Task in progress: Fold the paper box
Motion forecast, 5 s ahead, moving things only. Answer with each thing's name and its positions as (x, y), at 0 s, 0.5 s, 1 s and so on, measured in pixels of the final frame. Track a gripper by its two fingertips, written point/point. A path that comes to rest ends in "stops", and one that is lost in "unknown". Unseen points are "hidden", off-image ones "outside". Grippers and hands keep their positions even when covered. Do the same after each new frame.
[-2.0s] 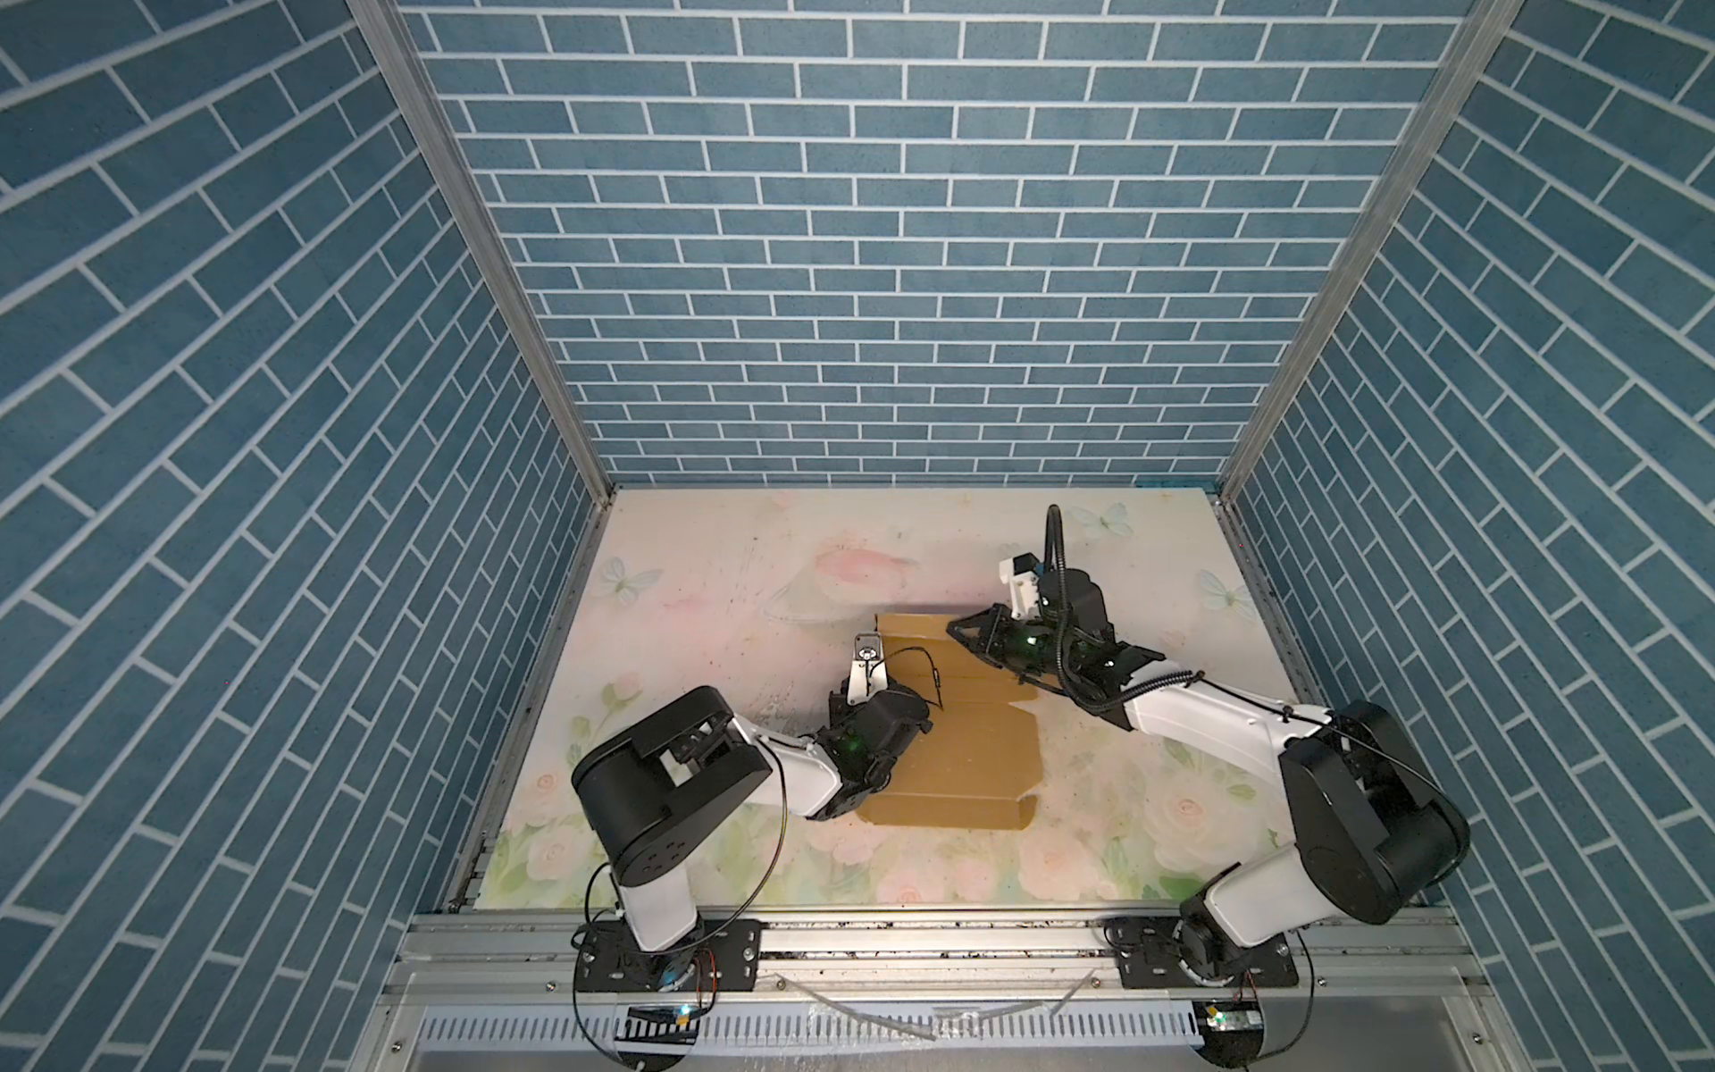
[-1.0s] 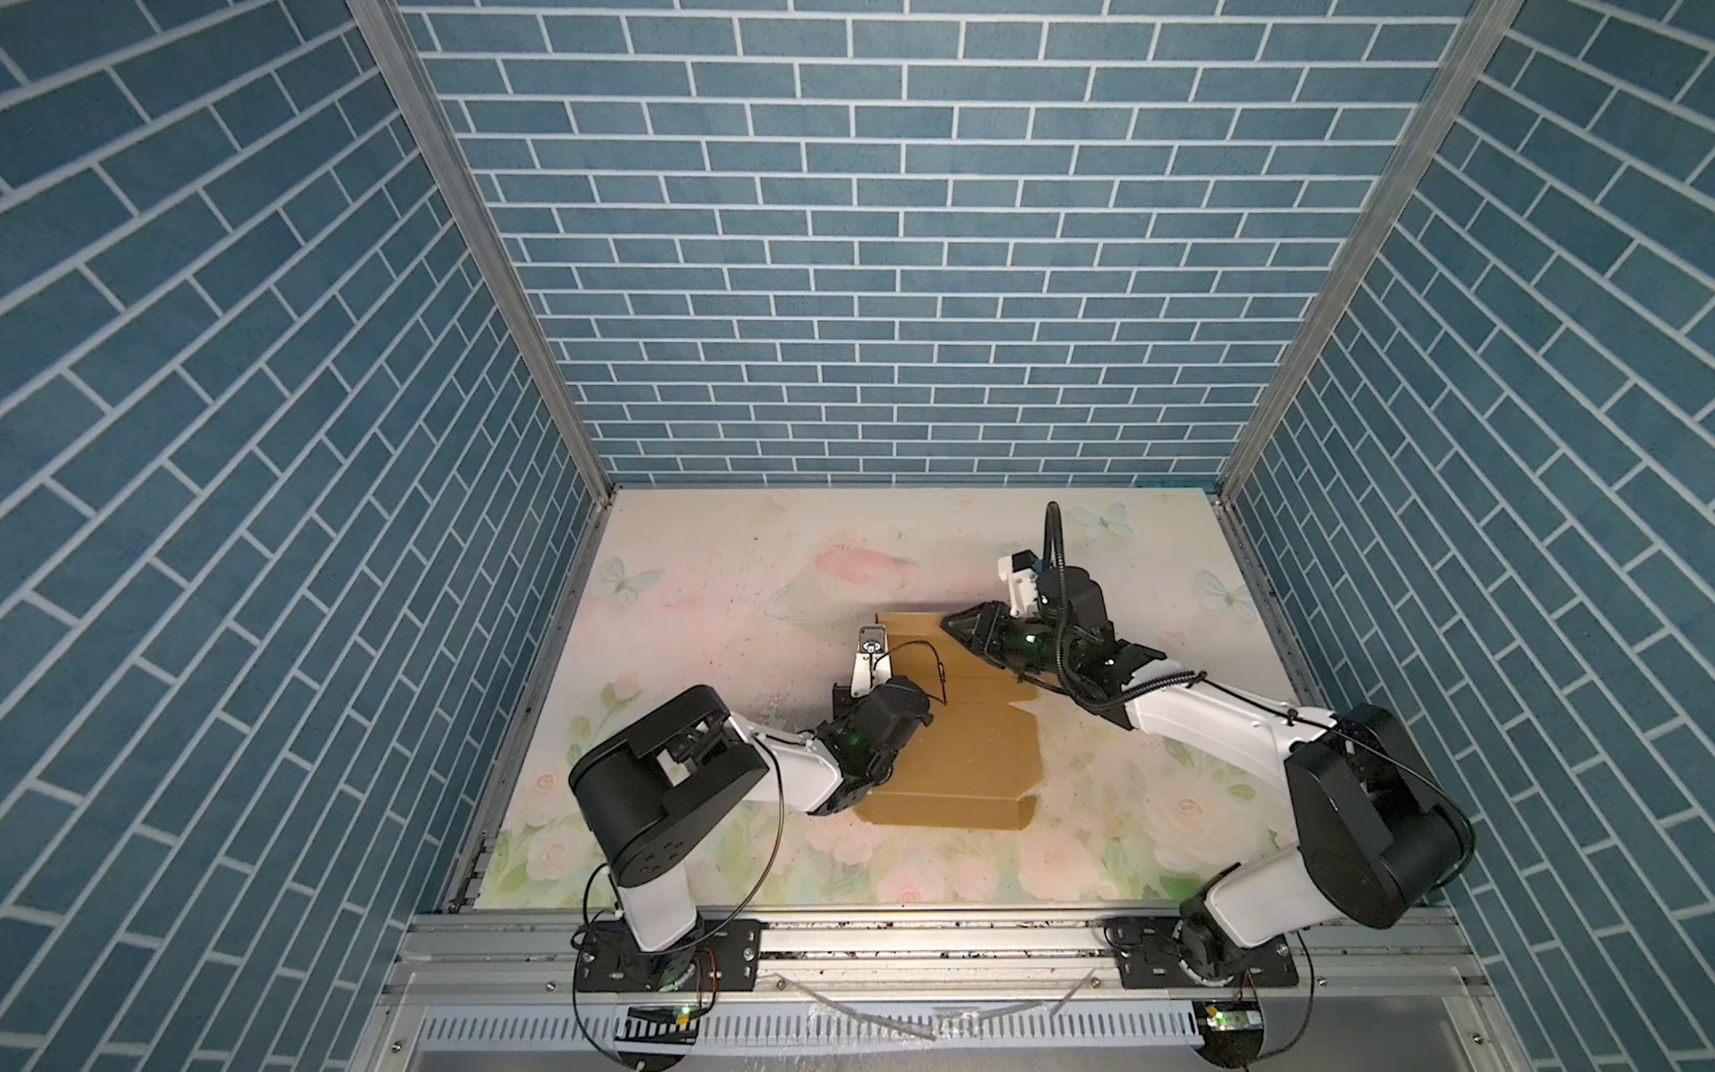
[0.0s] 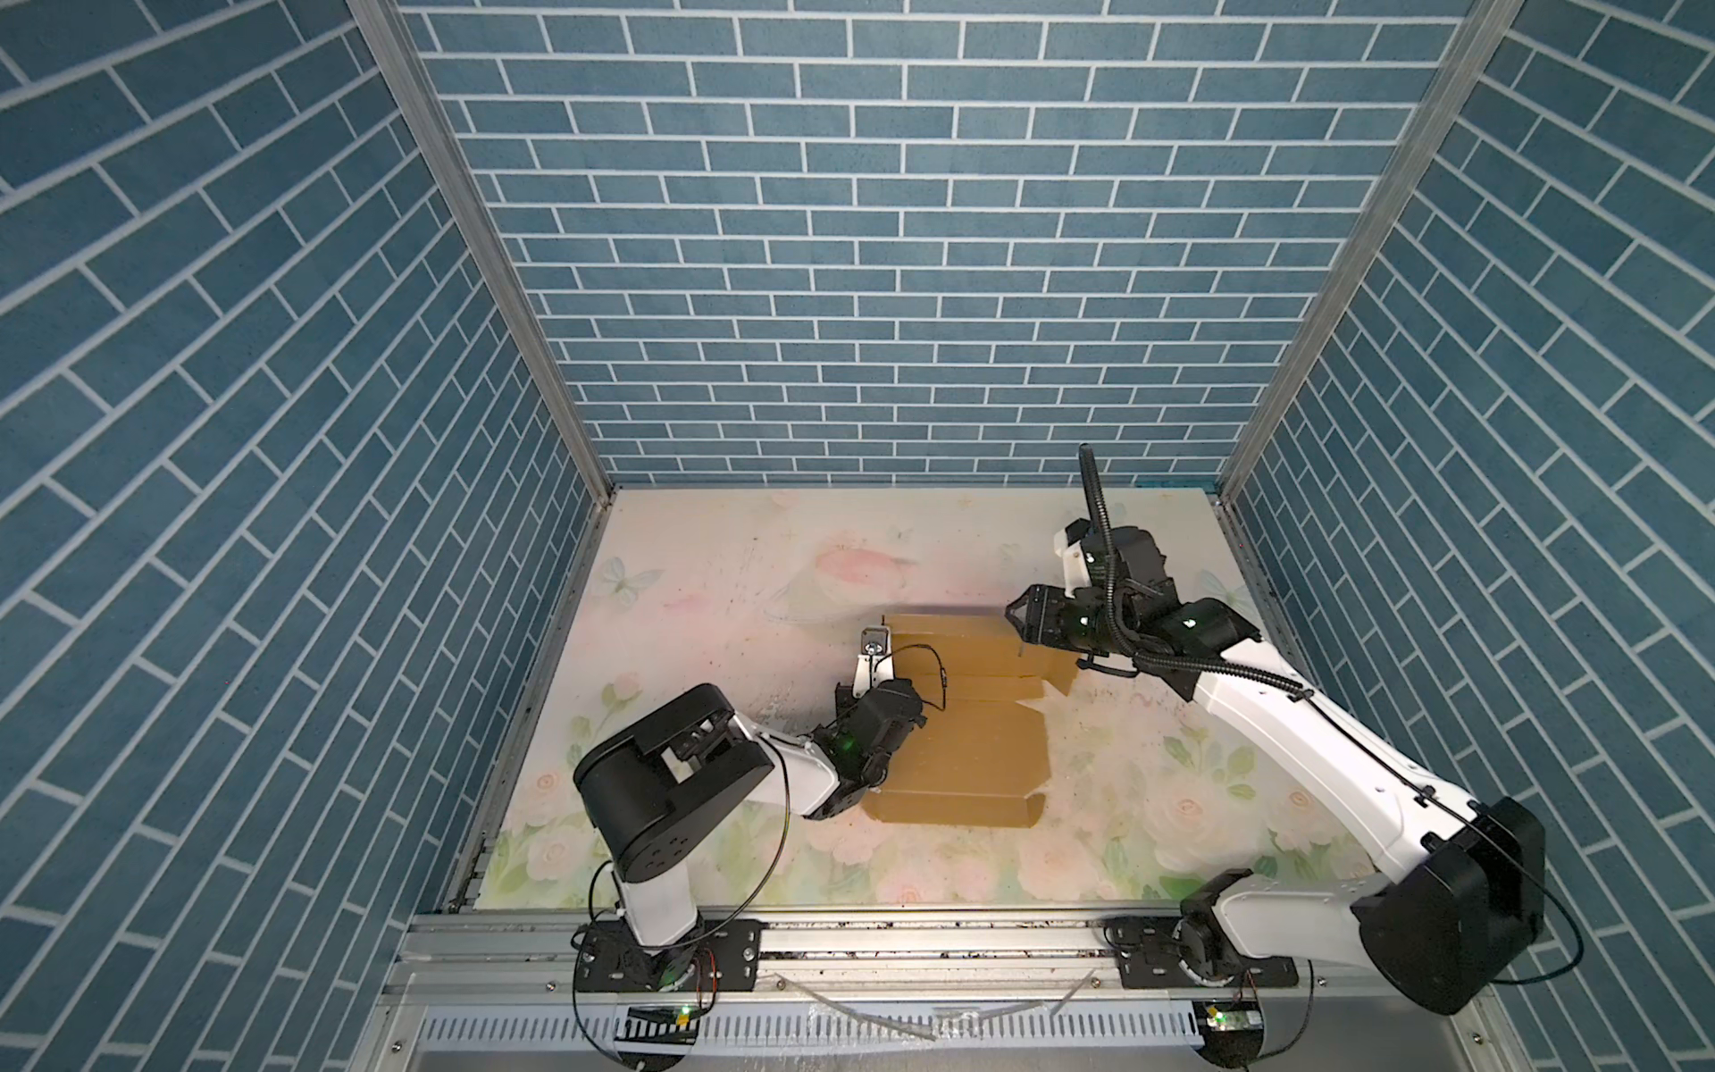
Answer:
robot's right gripper: (1010, 610)/(1041, 616) (1014, 622)/(1047, 629) (1005, 615)/(1032, 622) (1007, 624)/(1031, 631) (1007, 627)/(1026, 635) (1016, 616)/(1052, 627) (1035, 691)/(1074, 699) (1024, 692)/(1062, 699) (1018, 686)/(1056, 691) stops

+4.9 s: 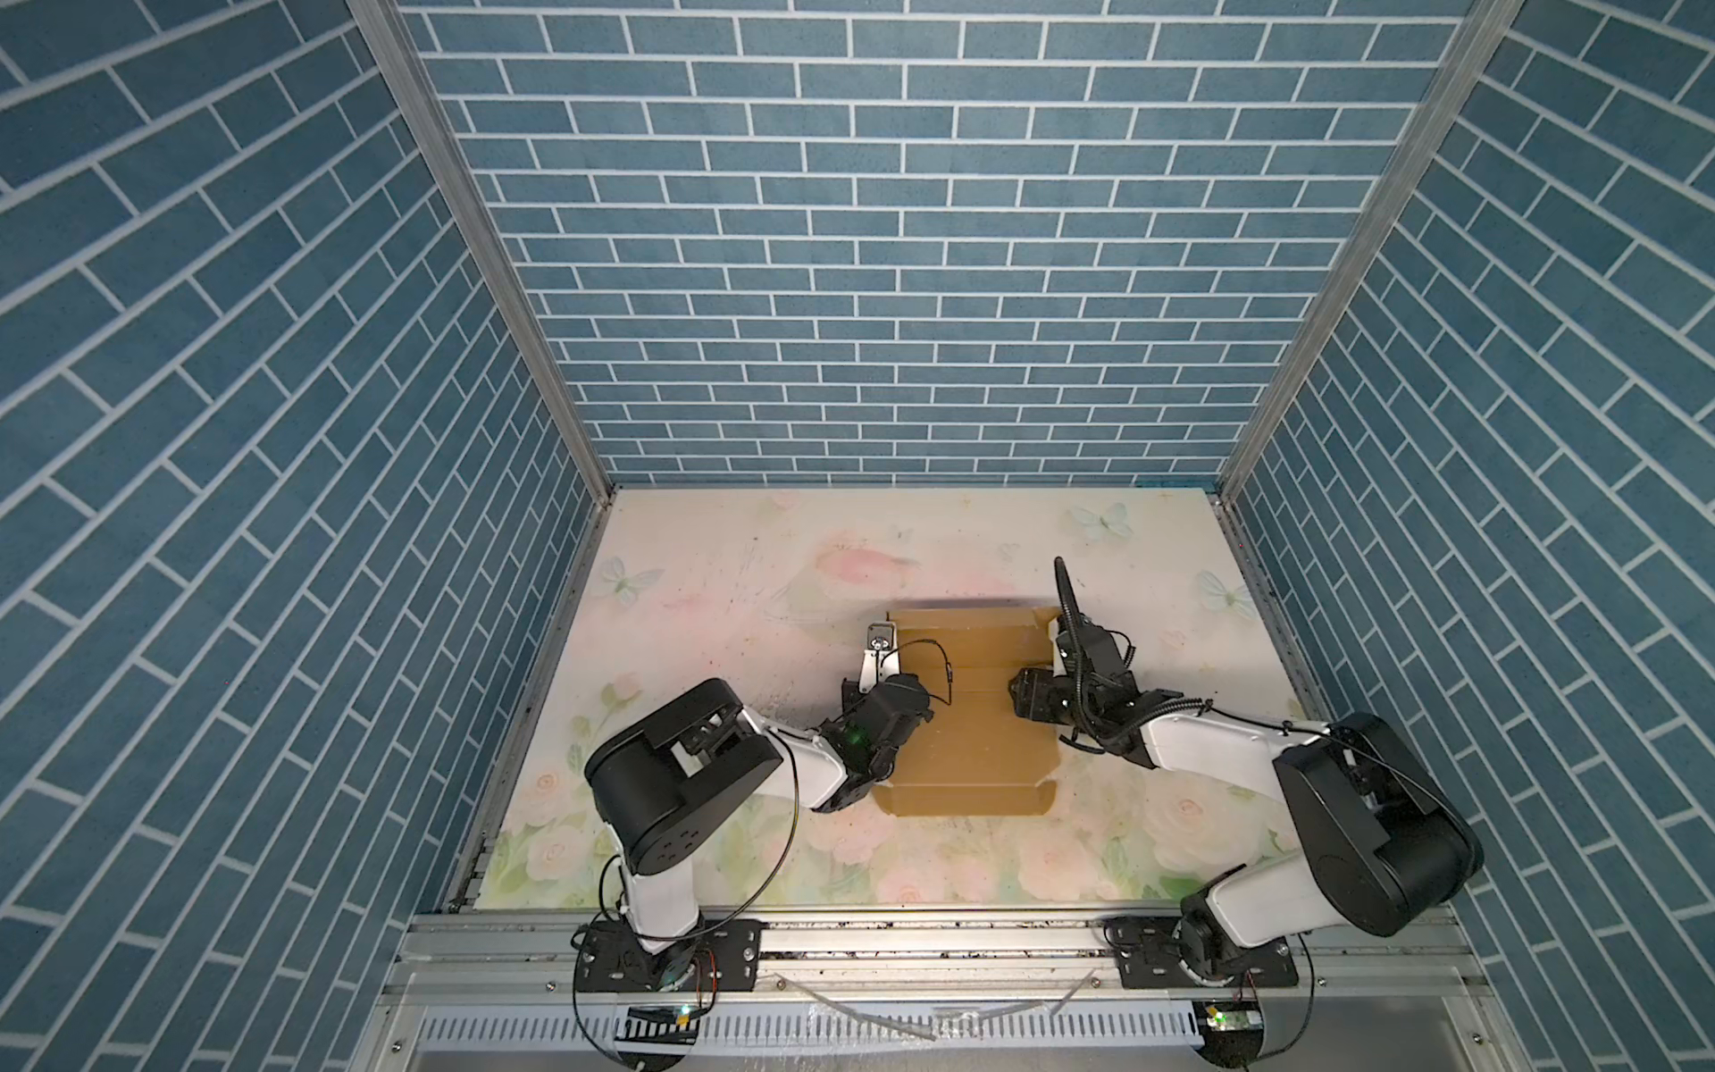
robot's right gripper: (1011, 686)/(1048, 691) (1002, 679)/(1038, 683) (991, 682)/(1022, 682) (991, 688)/(1023, 688) (1037, 683)/(1073, 682) (1127, 617)/(1168, 629) (1095, 639)/(1127, 649) (1068, 636)/(1096, 642) (1051, 644)/(1079, 645) (1049, 669)/(1077, 668) (1051, 674)/(1081, 673)

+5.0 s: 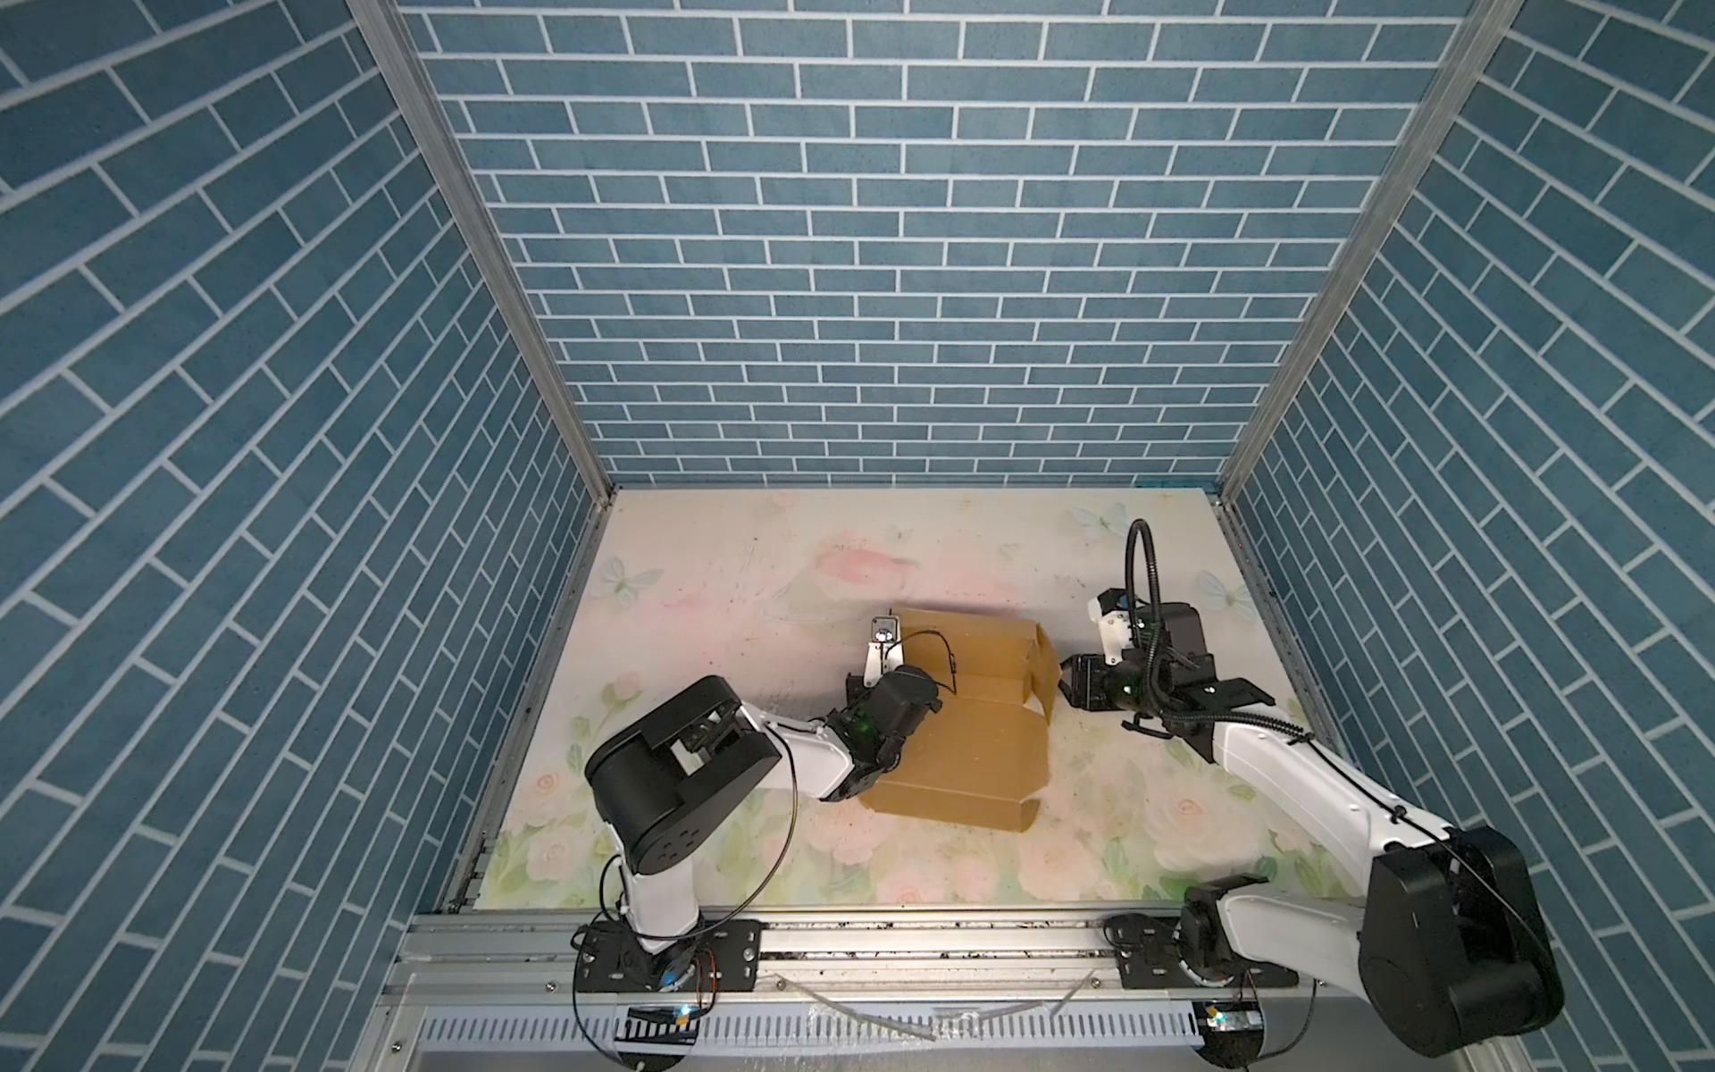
robot's right gripper: (1051, 673)/(1081, 673) (1053, 682)/(1083, 681) (1050, 669)/(1081, 667) (1044, 671)/(1074, 669) (1038, 661)/(1065, 658) (1044, 662)/(1074, 659) (1047, 668)/(1077, 665) (1059, 666)/(1092, 663) (1069, 681)/(1102, 683) (1063, 723)/(1067, 723) (1054, 753)/(1057, 754)

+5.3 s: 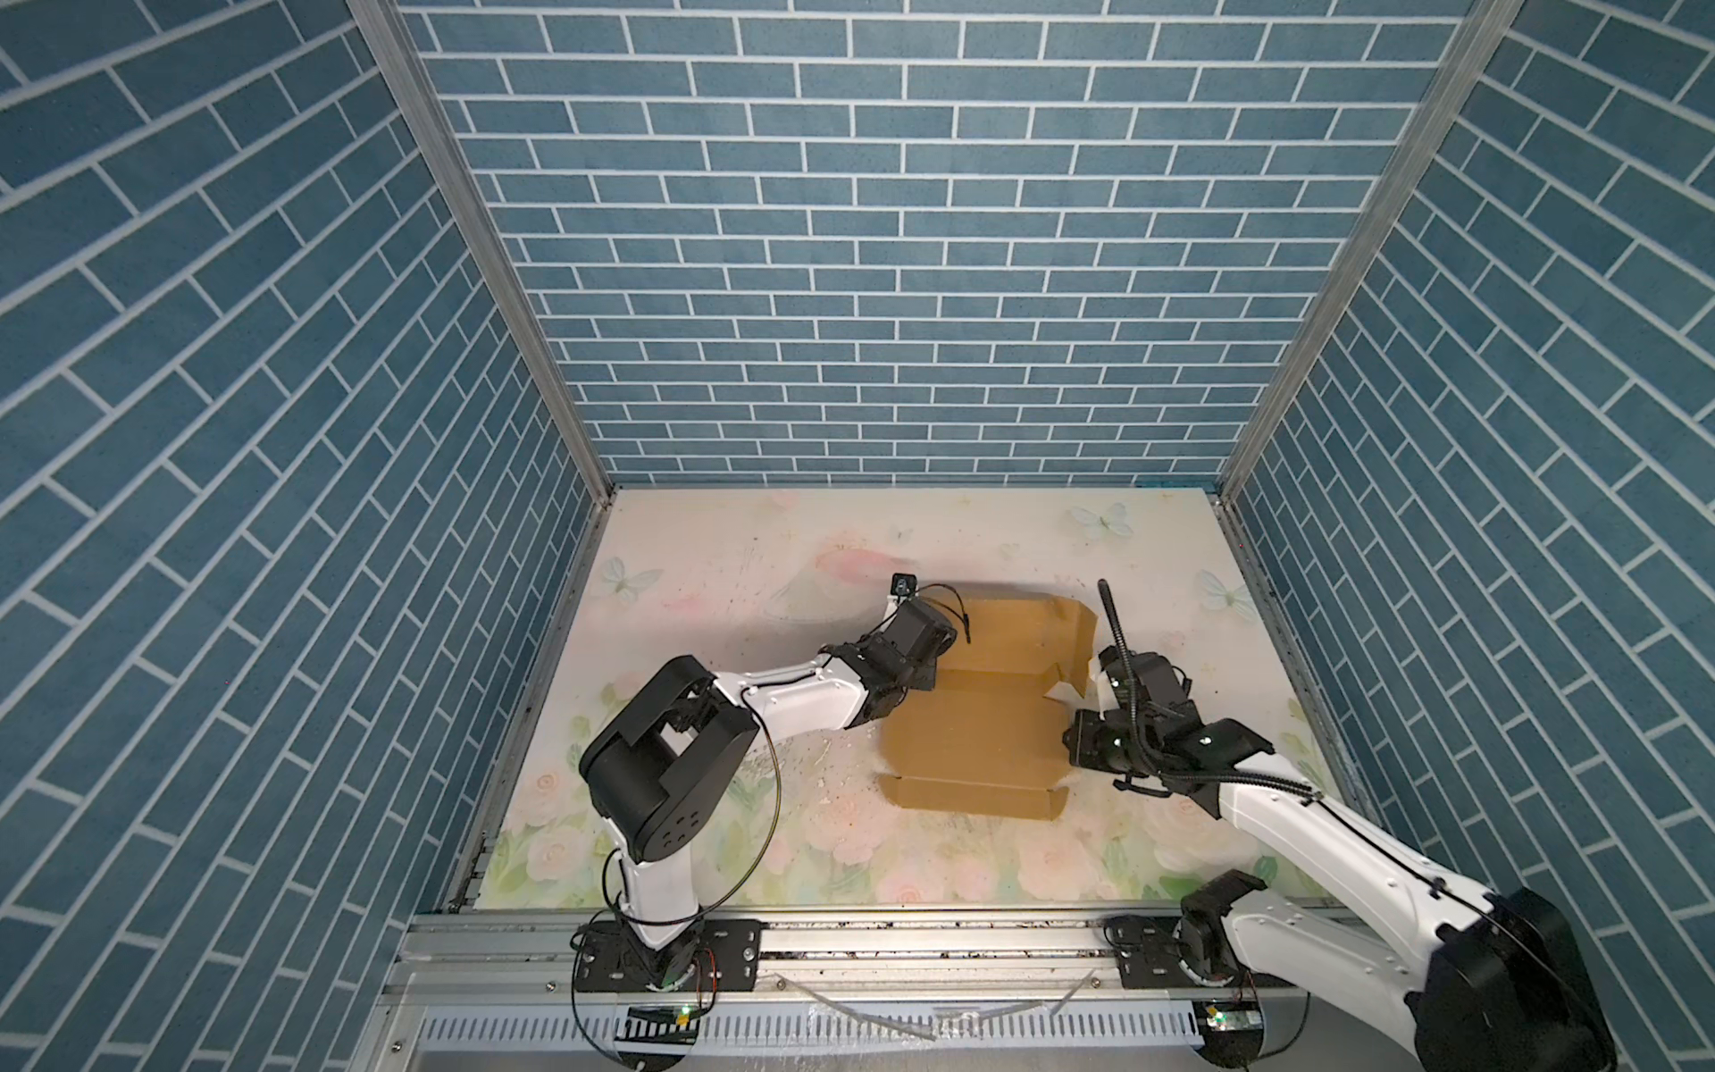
robot's right gripper: (1064, 739)/(1070, 740) (1138, 653)/(1146, 655) (1084, 639)/(1094, 641) (1064, 654)/(1076, 656) (1056, 654)/(1067, 656) (1044, 656)/(1056, 657) (1034, 657)/(1046, 657) (1024, 645)/(1038, 644) stops

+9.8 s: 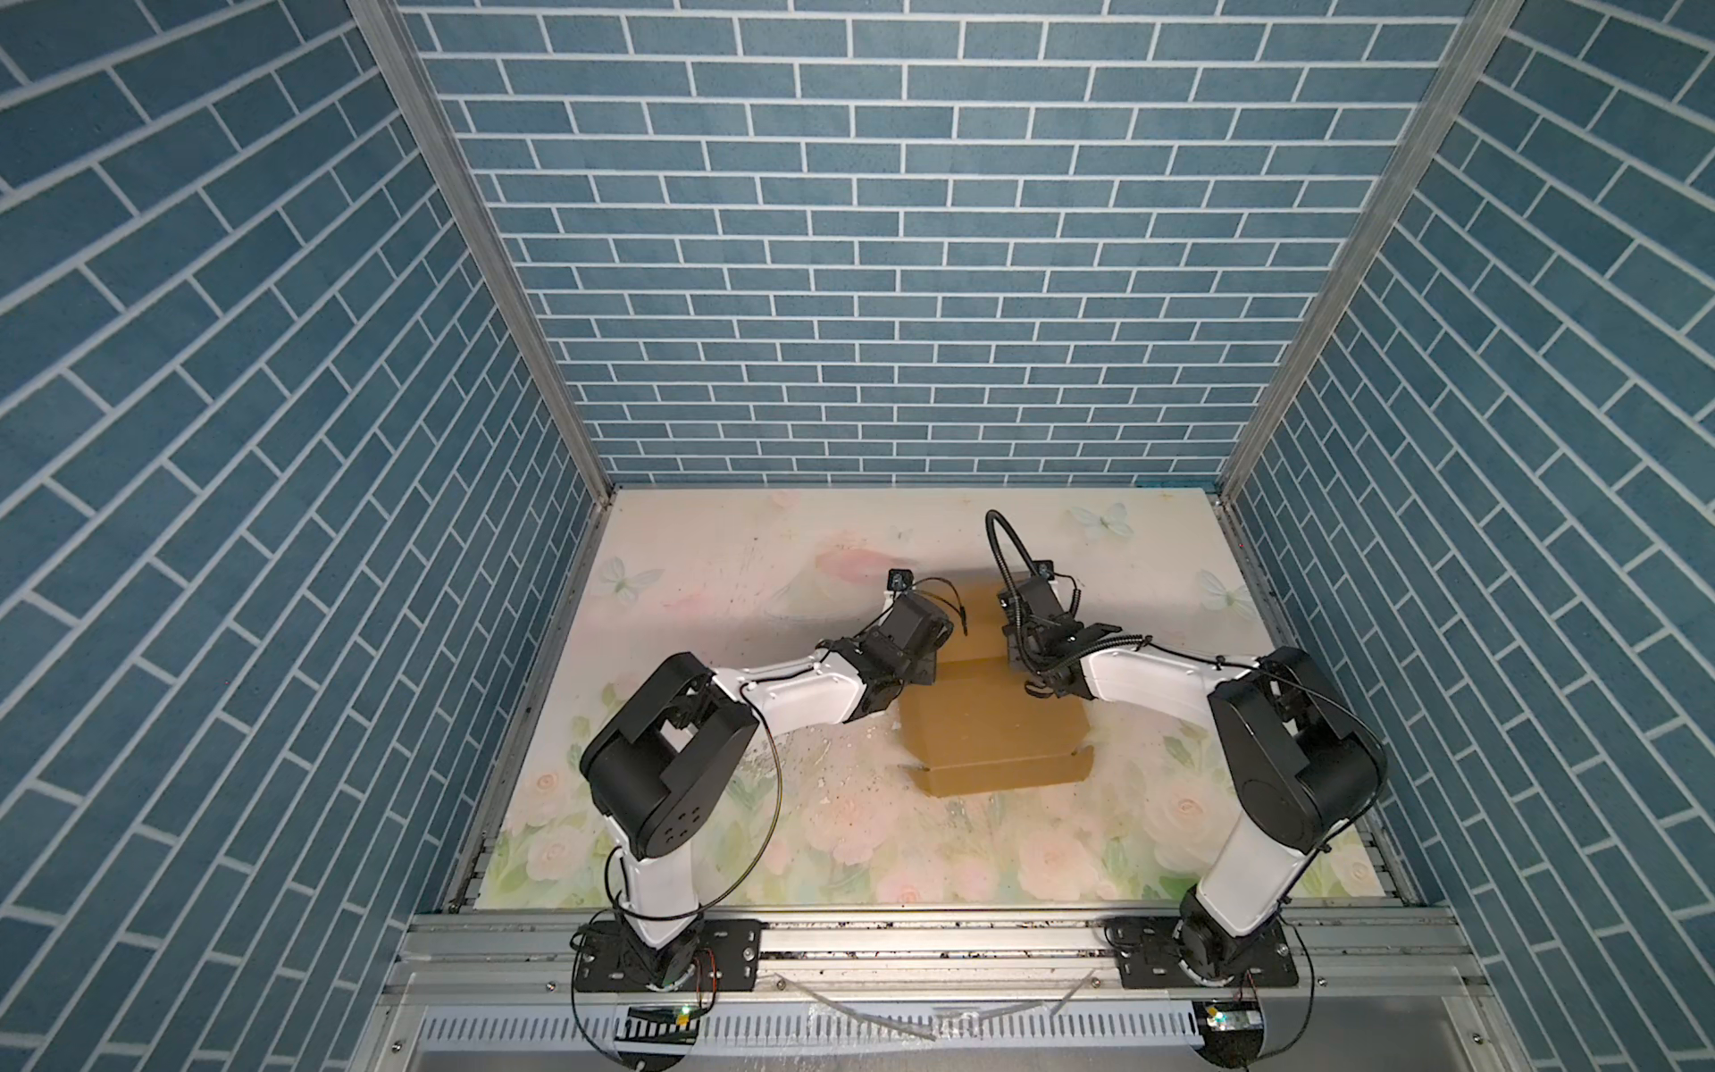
robot's left gripper: (909, 645)/(912, 645) (909, 645)/(912, 645) (909, 646)/(912, 647) (911, 642)/(914, 643) (915, 637)/(917, 637) (917, 634)/(919, 635) (903, 661)/(915, 664) (902, 633)/(917, 636) (885, 596)/(901, 598) (810, 625)/(827, 624) (854, 703)/(872, 703)
robot's right gripper: (1035, 635)/(1043, 635) (1033, 630)/(1046, 630) (1032, 628)/(1050, 628) (1026, 623)/(1058, 623) (1036, 625)/(1076, 626) (1042, 630)/(1082, 632) (1043, 631)/(1082, 633) (1046, 629)/(1086, 631) (1076, 619)/(1113, 625) (1068, 623)/(1094, 626) (1045, 634)/(1063, 635)

